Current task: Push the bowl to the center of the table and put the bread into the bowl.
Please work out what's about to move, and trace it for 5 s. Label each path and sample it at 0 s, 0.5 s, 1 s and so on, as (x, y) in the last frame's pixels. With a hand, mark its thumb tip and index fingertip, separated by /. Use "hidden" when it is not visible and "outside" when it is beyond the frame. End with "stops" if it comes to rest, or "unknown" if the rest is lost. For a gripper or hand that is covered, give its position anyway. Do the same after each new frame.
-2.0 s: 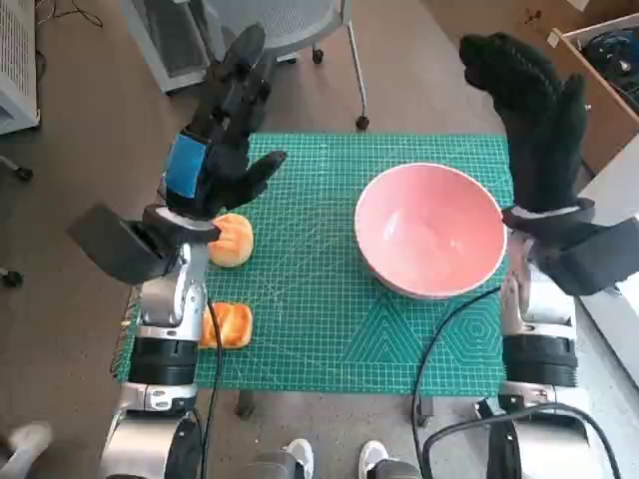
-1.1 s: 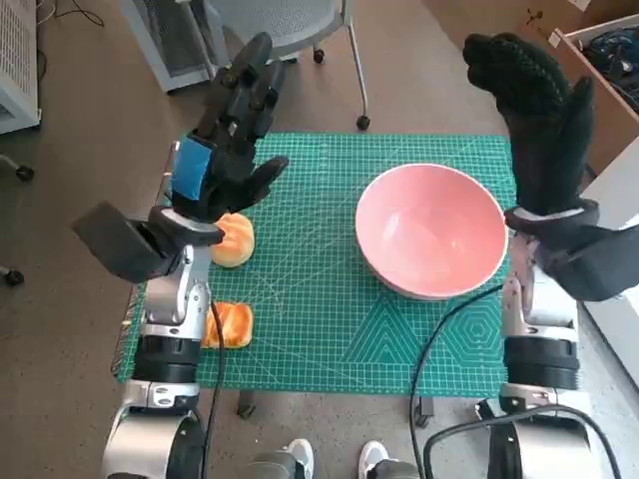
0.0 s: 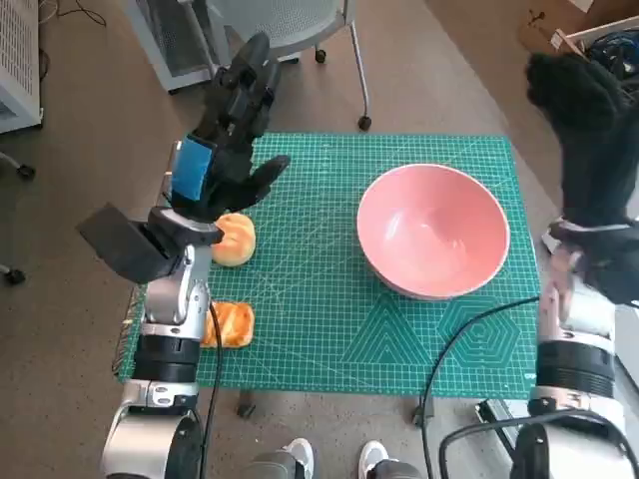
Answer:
pink bowl: (430, 231) (430, 231) (430, 231) (430, 231) (415, 234) (374, 236) (358, 238) stops
hand on the left: (288, 159)/(264, 36) (286, 157)/(261, 31) (284, 158)/(256, 34) (279, 162)/(250, 38) (267, 166)/(232, 39) (257, 169)/(218, 45) (249, 173)/(209, 54) (243, 174)/(201, 57) (245, 173)/(204, 55) (248, 177)/(211, 54) (224, 214)/(202, 80)
hand on the right: (637, 102)/(533, 61) (637, 128)/(564, 102) (605, 143)/(537, 143) (556, 162)/(501, 168) (516, 170)/(465, 179) (472, 156)/(421, 168) (451, 149)/(401, 164) (466, 128)/(413, 140) (538, 92)/(455, 81) (595, 102)/(479, 55) (593, 116)/(472, 62)

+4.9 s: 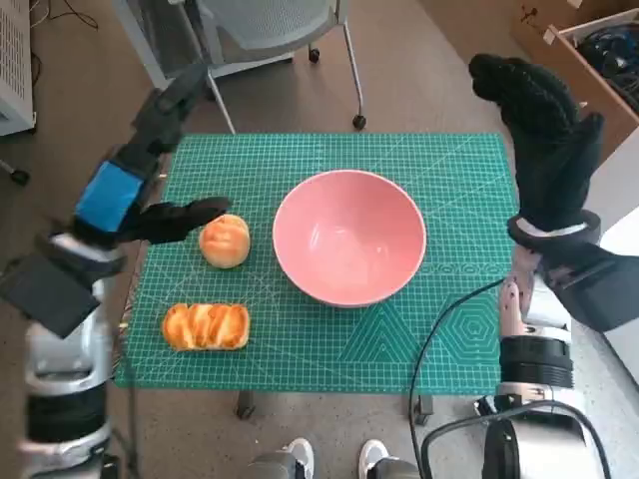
long golden bread: (209, 325) (209, 325) (209, 325) (209, 325) (209, 325) (209, 325) (209, 325) (212, 323) (213, 310) (241, 263) (286, 196)
hand on the left: (228, 204)/(203, 66) (210, 257)/(201, 138) (196, 304)/(202, 203) (196, 322)/(214, 238) (196, 341)/(225, 273) (197, 351)/(230, 293) (202, 350)/(232, 290) (208, 347)/(238, 297) (211, 332)/(242, 288) (237, 286)/(274, 244) (279, 219)/(326, 178)
hand on the right: (597, 117)/(475, 62) (574, 112)/(457, 62) (556, 107)/(442, 61) (557, 102)/(441, 58) (557, 98)/(440, 54) (560, 94)/(440, 51) (564, 92)/(441, 48) (569, 89)/(441, 46) (564, 88)/(437, 48) (560, 92)/(434, 52) (559, 97)/(434, 58)

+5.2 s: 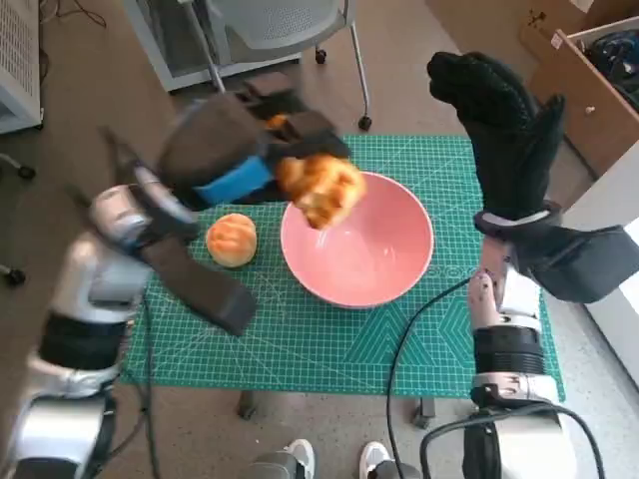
long golden bread: (305, 170) (329, 182) (354, 194) (345, 217) (323, 250) (363, 237) stops
hand on the left: (296, 193)/(346, 152) (314, 202)/(368, 160) (333, 211)/(390, 168) (330, 206)/(396, 142) (318, 207)/(376, 125) (255, 202)/(301, 110) (231, 230)/(268, 143) (227, 248)/(254, 169) (222, 259)/(255, 195) (226, 261)/(253, 206) (234, 259)/(258, 209)
hand on the right: (558, 99)/(434, 61) (577, 111)/(452, 66) (596, 123)/(469, 72) (595, 126)/(468, 74) (574, 127)/(455, 81) (568, 116)/(447, 75) (563, 112)/(441, 74) (563, 107)/(438, 71) (566, 104)/(440, 68) (577, 104)/(448, 65) (573, 108)/(447, 68)

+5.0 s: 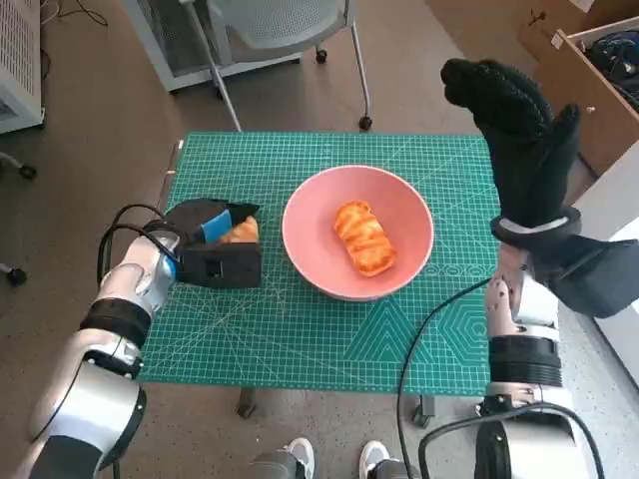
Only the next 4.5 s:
round bread bun: (235, 237) (249, 183) (263, 129) (324, 165) (364, 193) (348, 210) (338, 239) (335, 254) stops
hand on the left: (234, 259)/(258, 209) (244, 210)/(278, 152) (254, 161)/(298, 96) (312, 192)/(360, 140) (349, 216)/(403, 172) (338, 221)/(396, 161) (340, 225)/(388, 137) (317, 200)/(334, 86) (272, 150)/(241, 2) (269, 161)/(246, 19)
hand on the right: (573, 108)/(447, 68) (574, 107)/(449, 67) (574, 107)/(450, 67) (578, 110)/(451, 69) (585, 115)/(456, 71) (593, 120)/(464, 72) (585, 119)/(461, 72) (582, 105)/(458, 63) (589, 75)/(459, 38) (579, 70)/(454, 38)

